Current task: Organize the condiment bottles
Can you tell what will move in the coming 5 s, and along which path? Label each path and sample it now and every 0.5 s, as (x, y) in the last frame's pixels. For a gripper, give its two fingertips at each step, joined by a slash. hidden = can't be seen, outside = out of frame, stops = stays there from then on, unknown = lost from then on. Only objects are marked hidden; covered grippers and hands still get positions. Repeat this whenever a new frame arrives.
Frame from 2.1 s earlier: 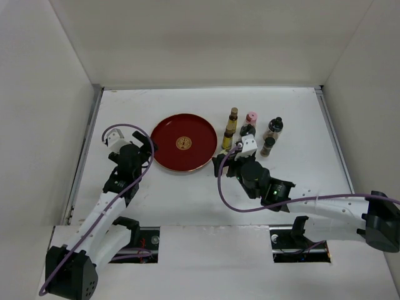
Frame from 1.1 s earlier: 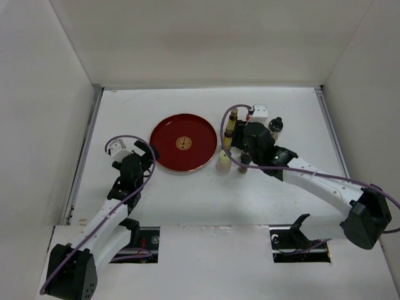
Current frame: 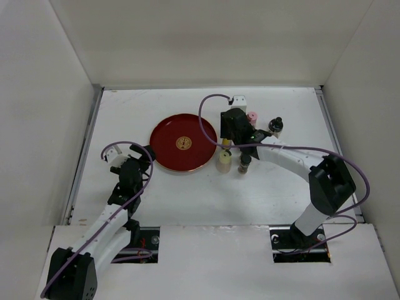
yellow-label sauce bottle: (227, 138) (227, 138) (226, 135) (213, 109) (180, 118) (174, 116) stops
robot's right gripper: (223, 127)/(233, 127) (226, 127)/(233, 126) (227, 127)/(233, 127) (215, 98)/(222, 98) (177, 110)/(183, 109) (171, 109)/(177, 107) (166, 107)/(178, 103) (168, 107)/(181, 104) (209, 90)/(212, 90) (229, 99)/(241, 100) (230, 109)/(240, 109)

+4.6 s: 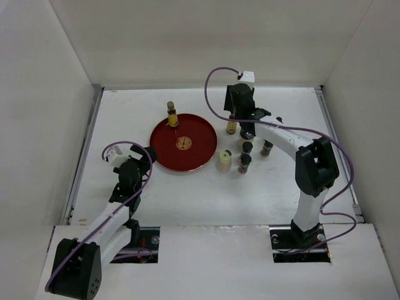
yellow-label sauce bottle: (233, 121) (232, 121) (222, 113) (202, 108) (190, 110) (186, 112) (185, 111) (185, 111) (185, 111) (185, 111) hidden
shaker with pale yellow cap: (224, 161) (224, 161) (224, 161) (224, 161) (224, 161) (224, 161) (224, 161) (224, 161) (224, 161) (218, 152) (192, 137)
robot's right gripper: (229, 100)/(240, 101) (232, 110)/(238, 111) (227, 108)/(234, 108) (197, 97)/(204, 96) (185, 104)/(191, 103) (180, 104)/(190, 102) (194, 101)/(203, 100) (220, 140)/(234, 137) (216, 160)/(232, 154) (220, 156)/(231, 152) (185, 127)/(196, 123)

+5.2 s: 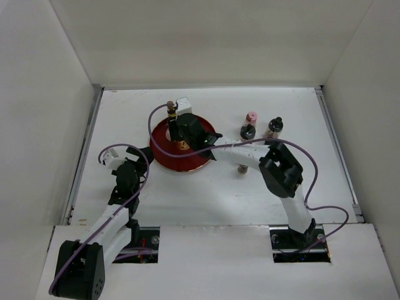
shaker with pale yellow cap: (172, 131) (162, 131) stops
small black-lidded spice jar: (244, 164) (244, 164) (244, 164) (244, 164) hidden (244, 164) (244, 164) hidden hidden (201, 116) (198, 117)
robot's right gripper: (170, 129)/(180, 125) (160, 129)/(169, 125) (158, 131)/(171, 126) (160, 132)/(173, 127) (207, 127)/(209, 126) (238, 156)/(255, 155) (237, 160)/(251, 158) (240, 154)/(251, 153) (205, 122)/(214, 120) (198, 113)/(207, 111) (195, 115)/(203, 114)

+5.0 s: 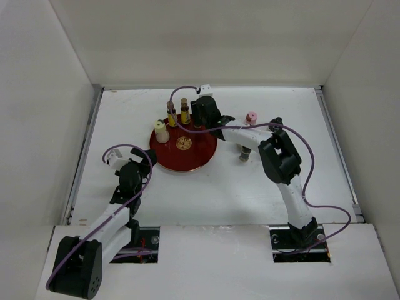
small black-lidded spice jar: (246, 151) (246, 151) (246, 151) (246, 151) (246, 151) (194, 134) (167, 148) (162, 151) (163, 152) stops
robot's left gripper: (140, 163)/(152, 150) (140, 163)/(152, 149) (140, 162)/(151, 149) (141, 164)/(152, 150) (140, 163)/(152, 150) (135, 163)/(145, 148) (135, 164)/(144, 149) (135, 164)/(144, 149) (135, 164)/(144, 149) (135, 163)/(144, 149) (138, 165)/(148, 150)
robot's right gripper: (195, 115)/(203, 114) (194, 117)/(205, 115) (221, 118)/(221, 118) (239, 141)/(255, 142) (242, 142)/(252, 143) (188, 125)/(198, 123) (156, 141)/(165, 137) (156, 144)/(165, 140) (158, 148)/(171, 143) (171, 141)/(176, 139) (252, 127)/(266, 131)

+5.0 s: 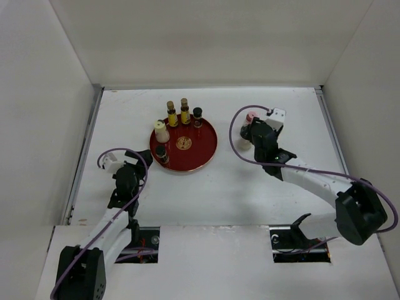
small black-lidded spice jar: hidden hidden hidden (237, 148) hidden (177, 131) stops
black-capped shaker of white seasoning: (246, 137) (246, 137) (246, 137) hidden (246, 137) (246, 137) (246, 137) (246, 137) hidden (245, 137) (236, 136)
robot's right gripper: (253, 127)/(266, 131) (265, 134)/(279, 138) (265, 138)/(274, 141) (234, 139)/(244, 139) (179, 126)/(188, 124) (171, 122)/(180, 120) (170, 126)/(181, 123) (175, 128)/(189, 124) (236, 117)/(248, 118) (240, 129)/(257, 130) (239, 130)/(254, 131)

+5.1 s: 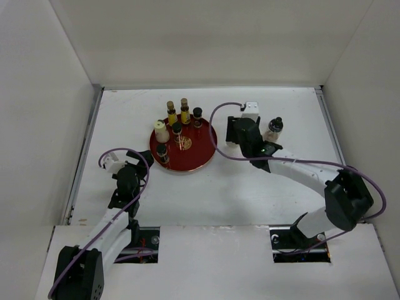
black-capped shaker of white seasoning: (234, 136) (185, 150) (182, 152) stops
black-capped shaker of brown seasoning: (273, 130) (273, 130) (273, 130) (273, 130) (273, 130) (269, 125) (246, 119) (208, 130) (196, 133) stops
robot's right gripper: (229, 128)/(245, 128) (178, 145)/(191, 140) (173, 145)/(190, 139) (243, 106)/(249, 107) (268, 119)/(286, 125) (272, 122)/(285, 127) (230, 102)/(245, 104) (192, 126)/(205, 124) (186, 127)/(203, 124) (235, 101)/(242, 102) (246, 118)/(259, 120)

